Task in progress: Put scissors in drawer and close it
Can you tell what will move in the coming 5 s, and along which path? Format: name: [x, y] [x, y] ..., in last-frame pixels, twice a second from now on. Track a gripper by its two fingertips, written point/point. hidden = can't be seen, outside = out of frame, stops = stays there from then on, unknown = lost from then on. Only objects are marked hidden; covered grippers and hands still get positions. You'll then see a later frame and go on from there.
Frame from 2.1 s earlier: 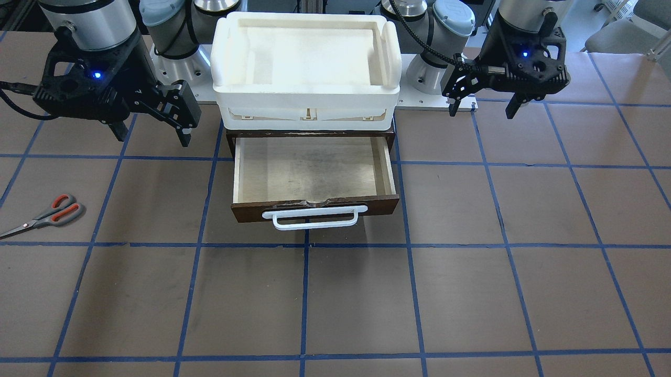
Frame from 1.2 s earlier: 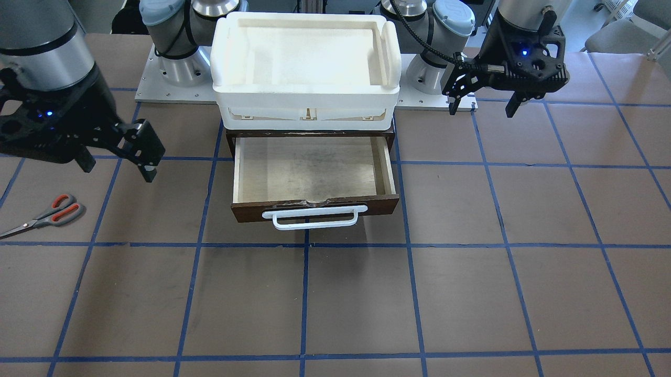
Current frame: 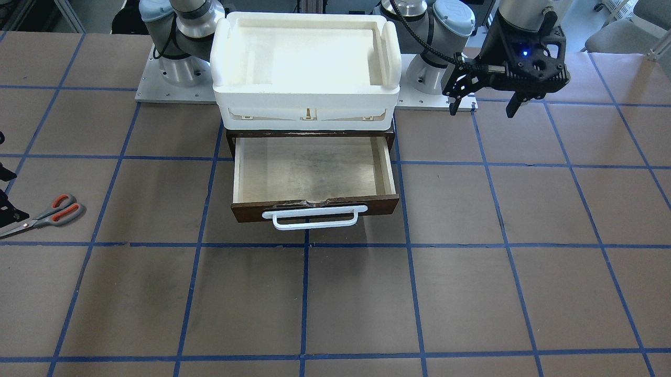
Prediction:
grey and orange scissors: [44, 218] [44, 218] [44, 218] [44, 218] [44, 218] [44, 218] [43, 217] [41, 216] [66, 204] [96, 190] [132, 177]
robot's right gripper: [62, 204]/[51, 172] [68, 201]/[60, 174] [69, 204]/[64, 179] [70, 209]/[66, 185] [71, 212]/[67, 188] [76, 214]/[72, 191] [75, 211]/[73, 197] [73, 209]/[71, 199] [71, 208]/[70, 198] [97, 197]/[97, 185] [173, 171]/[173, 158]

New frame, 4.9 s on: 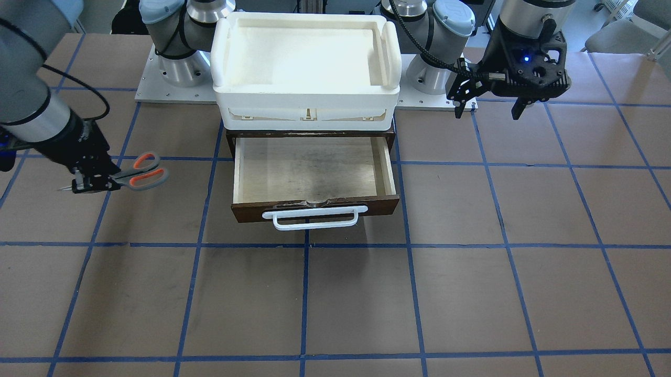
grey and orange scissors: [123, 178] [203, 169] [271, 162] [291, 164] [312, 167] [317, 168] [318, 168] [320, 168] [324, 170] stops
robot's left gripper: [514, 111]/[461, 111] [512, 112]/[460, 112] [517, 112]/[465, 113] [531, 114]/[478, 116] [526, 114]/[474, 115] stops
robot's right gripper: [162, 174]/[162, 160] [228, 161]/[228, 147] [271, 162]/[272, 149] [305, 167]/[305, 154] [317, 165]/[317, 153] [323, 164]/[323, 152] [325, 164]/[325, 151] [323, 163]/[323, 151] [329, 161]/[329, 148] [330, 161]/[331, 145] [327, 167]/[326, 148]

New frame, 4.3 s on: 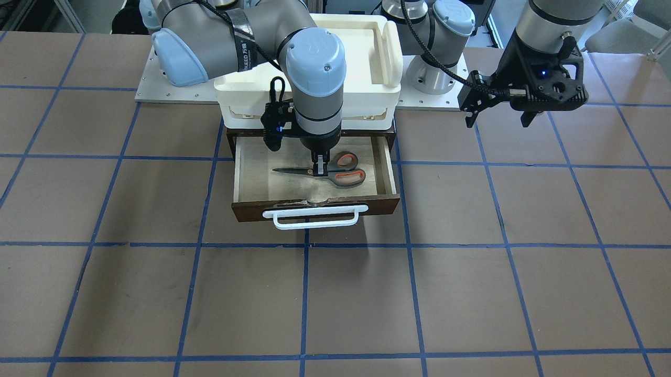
robot's left gripper: [524, 118]/[473, 120] [524, 117]/[472, 118] [518, 126]/[465, 126] [490, 150]/[437, 148] [447, 194]/[395, 190] [403, 230]/[357, 227] [381, 241]/[339, 241] [369, 234]/[328, 236] [366, 218]/[326, 221] [363, 208]/[323, 213] [365, 207]/[324, 212]
robot's right gripper: [331, 160]/[331, 146] [329, 165]/[329, 145] [311, 174]/[309, 153] [216, 178]/[209, 153] [133, 144]/[106, 111] [147, 111]/[100, 97] [174, 125]/[122, 119] [178, 137]/[124, 135] [180, 138]/[126, 135] stops

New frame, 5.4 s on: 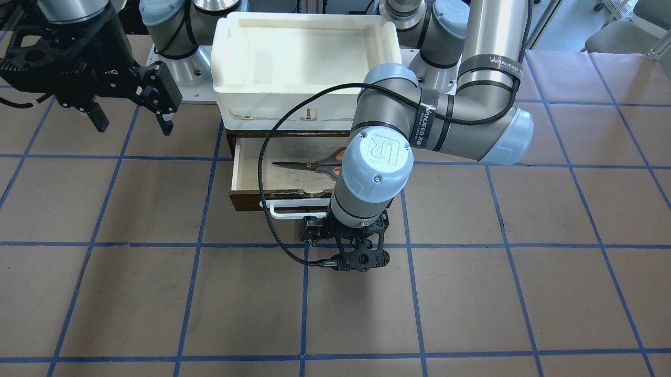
wooden drawer with white handle: [312, 169] [312, 166] [312, 164] [311, 160] [311, 154] [311, 148] [311, 142] [311, 138] stops
robot's left gripper: [366, 224]/[325, 229] [368, 221]/[329, 226] [370, 204]/[330, 210] [367, 195]/[328, 201] [369, 183]/[331, 190] [372, 172]/[334, 180] [373, 162]/[336, 170] [375, 150]/[338, 159] [375, 146]/[339, 156] [386, 165]/[347, 176] [438, 194]/[391, 201]

